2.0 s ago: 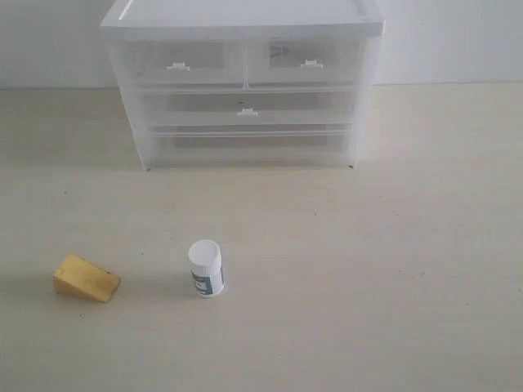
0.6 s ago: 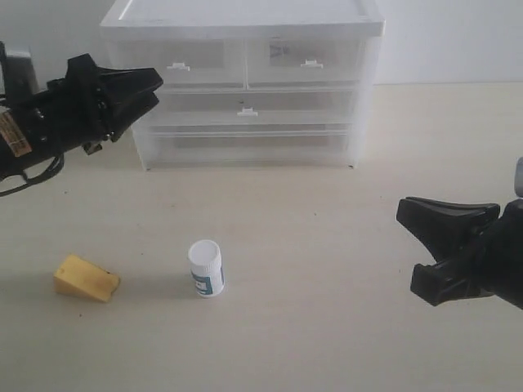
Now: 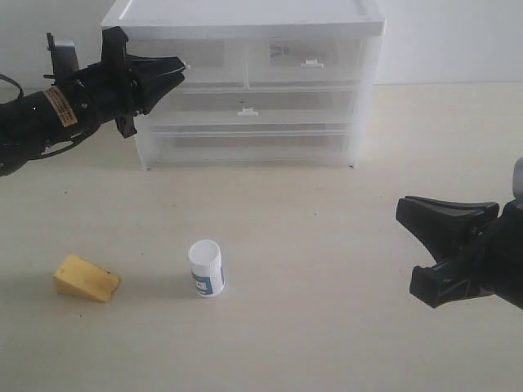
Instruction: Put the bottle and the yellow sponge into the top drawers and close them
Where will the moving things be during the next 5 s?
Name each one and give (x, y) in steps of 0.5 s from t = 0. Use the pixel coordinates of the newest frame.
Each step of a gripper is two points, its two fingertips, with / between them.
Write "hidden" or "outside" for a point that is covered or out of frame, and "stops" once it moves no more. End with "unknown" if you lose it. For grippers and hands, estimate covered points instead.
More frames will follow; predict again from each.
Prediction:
yellow wedge sponge: (86, 278) (86, 278) (86, 278) (86, 278) (86, 278) (86, 278) hidden hidden (150, 65) (161, 160) hidden
small clear plastic drawer: (185, 62) (178, 87) (177, 102) (175, 117) (175, 117) (175, 117) (175, 117) (175, 117) (175, 117) (172, 120) (172, 113)
robot's left gripper: (177, 40)/(178, 29) (176, 85)/(177, 82) (175, 125)/(179, 115) (196, 195)/(203, 189) (127, 112)/(128, 112) outside stops
robot's right gripper: (409, 205)/(409, 205) (409, 205)/(409, 205) (409, 205)/(409, 205) (406, 213)/(406, 213) (323, 235)/(323, 235) (49, 340)/(97, 283) (71, 295)/(93, 267) (91, 272)/(125, 233) (141, 83)/(174, 70) (150, 96)/(217, 67) (154, 204)/(154, 204)

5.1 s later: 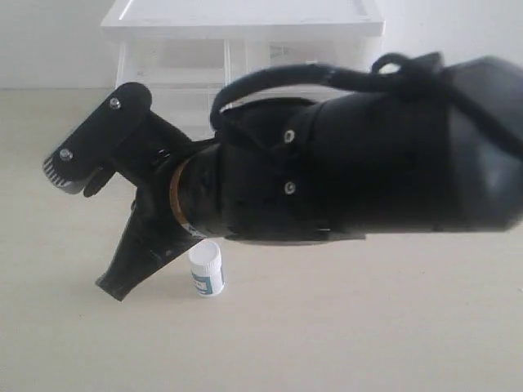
yellow wedge sponge: hidden hidden (154, 96) (164, 60) stops
small clear plastic drawer: (172, 112) (173, 98) (174, 84) (185, 62) stops
small clear plastic drawer: (306, 60) hidden hidden (306, 60) (306, 60) (306, 60) (306, 60) (307, 83) (312, 100) stops
robot's right gripper: (150, 214)/(150, 214) (150, 156)/(150, 156) (173, 100)/(173, 100) (207, 63)/(207, 63) outside (343, 54)/(350, 74) (316, 53)/(317, 87) (312, 112)/(312, 113) (254, 192)/(283, 208) (204, 288)/(240, 241) (169, 306)/(186, 270)

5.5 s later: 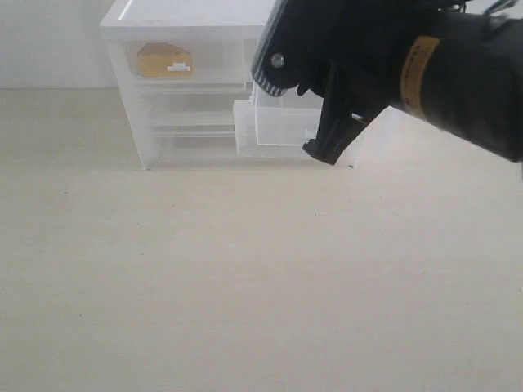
white pill bottle with blue label: hidden hidden hidden hidden (328, 121) hidden hidden hidden (327, 75) (327, 73) hidden
small clear plastic drawer: (314, 101) (314, 101) (314, 101) (314, 101) (314, 101) (314, 99) (313, 87) (313, 74) (312, 71) (312, 70) (310, 66)
robot's right gripper: (293, 65)/(315, 16) (296, 68)/(297, 27) (311, 63)/outside (390, 32)/(392, 30) (306, 81)/(307, 79) (311, 156)/(312, 154) (307, 92)/(309, 90) (312, 59)/(314, 57) (315, 43)/(316, 42) (277, 49)/(279, 47) (287, 55)/(289, 54)

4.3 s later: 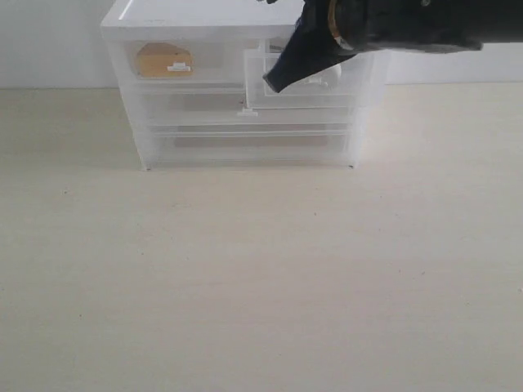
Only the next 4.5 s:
white pill bottle with blue label: (327, 73) hidden hidden (324, 55) stops
small clear plastic drawer: (312, 70) (312, 70) (306, 60) stops
robot's right gripper: (301, 35)/(303, 34) (277, 80)/(278, 78) (322, 51)/(323, 49) (358, 117)/(360, 115) (481, 242)/(483, 240) outside outside stops

